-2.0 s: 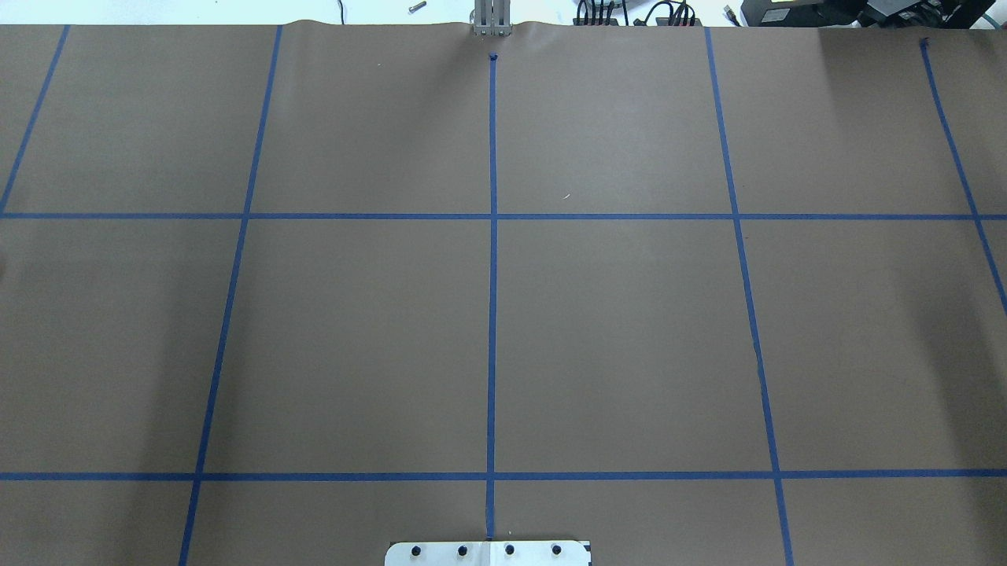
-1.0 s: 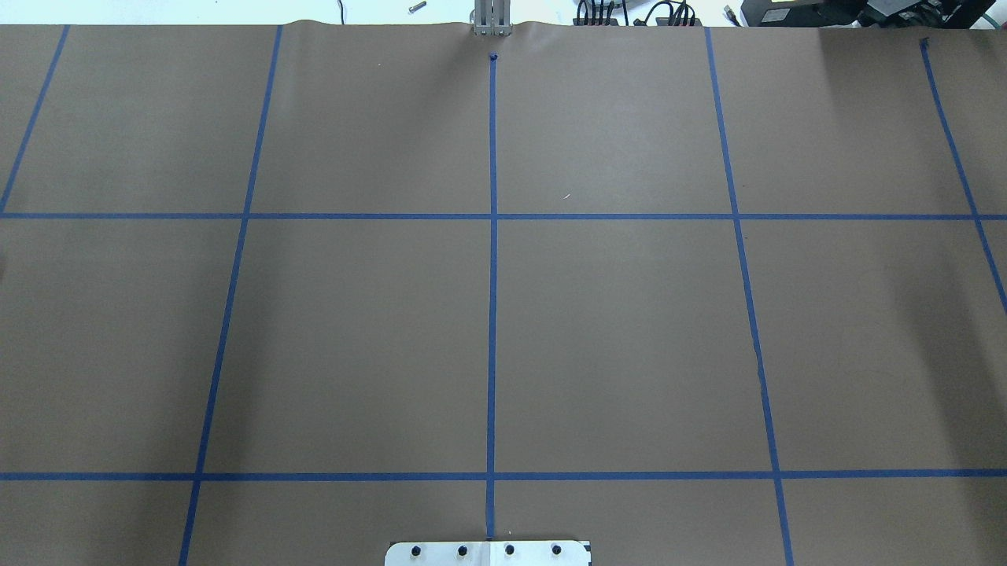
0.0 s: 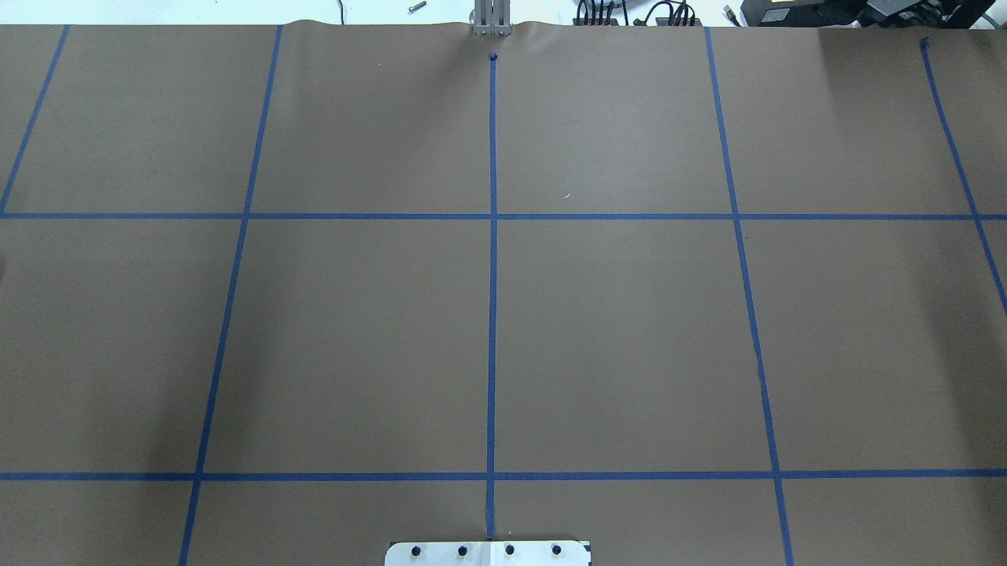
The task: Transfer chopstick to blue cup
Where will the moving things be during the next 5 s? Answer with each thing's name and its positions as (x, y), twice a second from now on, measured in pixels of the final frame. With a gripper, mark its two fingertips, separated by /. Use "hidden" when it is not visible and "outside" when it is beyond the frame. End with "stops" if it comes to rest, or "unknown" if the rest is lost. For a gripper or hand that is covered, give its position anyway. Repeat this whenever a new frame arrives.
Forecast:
blue cup: hidden hidden hidden hidden hidden hidden hidden hidden hidden (368, 220) (469, 248)
left gripper: outside outside outside outside outside outside outside outside outside (337, 217)/(348, 211) (443, 246)/(454, 242)

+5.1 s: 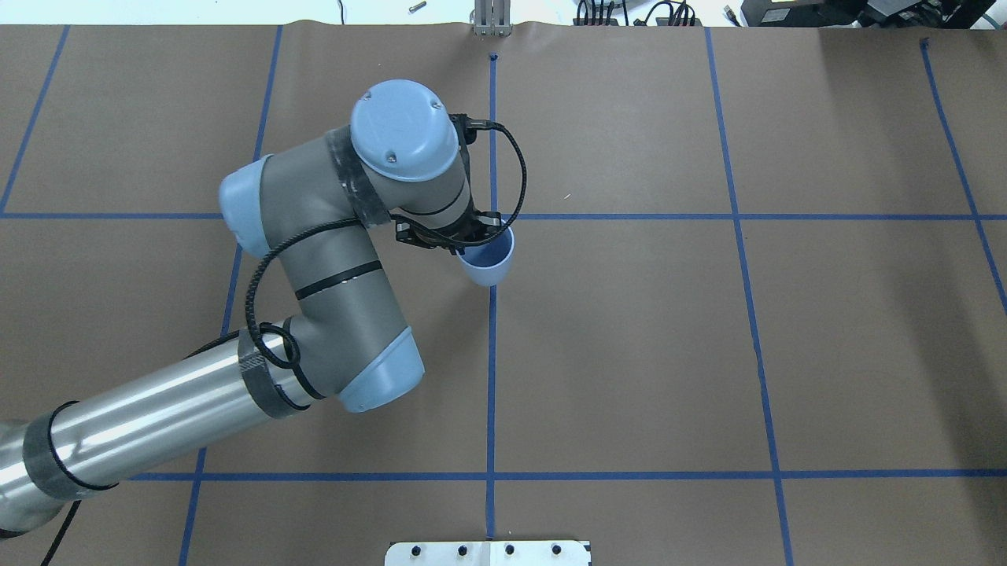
blue cup: (486, 253) (504, 277) (505, 282) stops
left gripper: (461, 252)/(472, 247) (479, 275)/(490, 271) (466, 261)/(486, 255) (449, 242)/(478, 234) (421, 218)/(458, 209) (232, 133)/(255, 128) outside outside outside outside outside

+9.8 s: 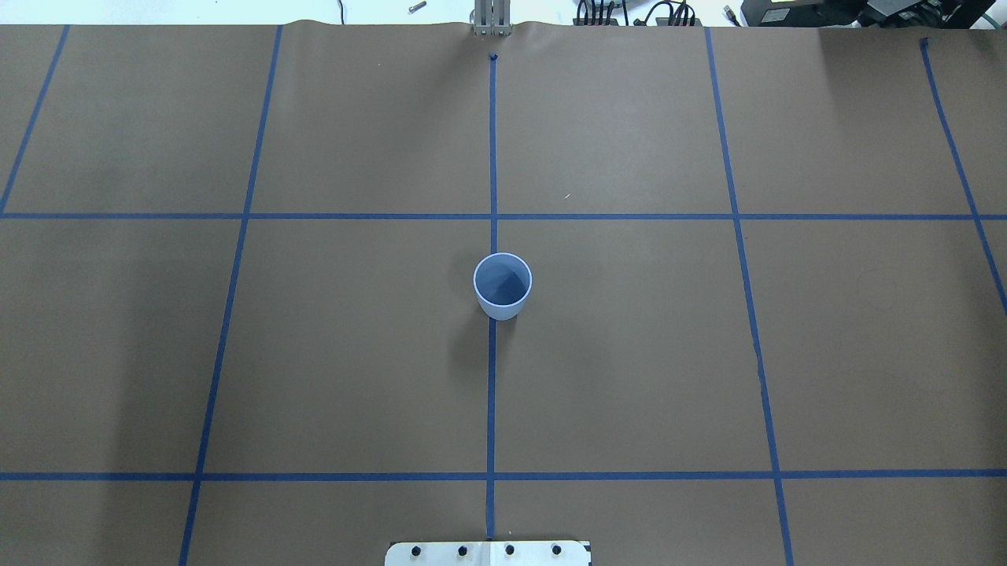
pink chopstick: hidden hidden hidden hidden (808, 155) (670, 180) (588, 222) (559, 260) (550, 270) (544, 276) (538, 280)
right gripper: outside outside outside outside (889, 146)/(894, 133) (738, 171)/(741, 160) (644, 215)/(644, 204) (607, 254)/(607, 243) (592, 264)/(592, 253) (578, 273)/(578, 259) (563, 281)/(563, 264)

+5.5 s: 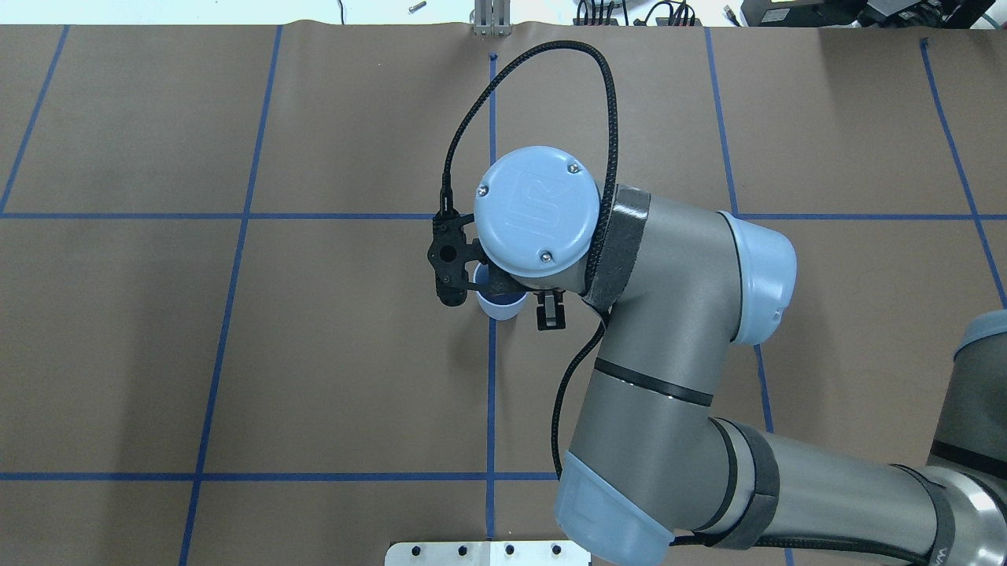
right gripper: (549, 289)/(549, 269) (559, 253)/(560, 225) (634, 156)/(637, 129) outside outside outside outside outside outside outside outside

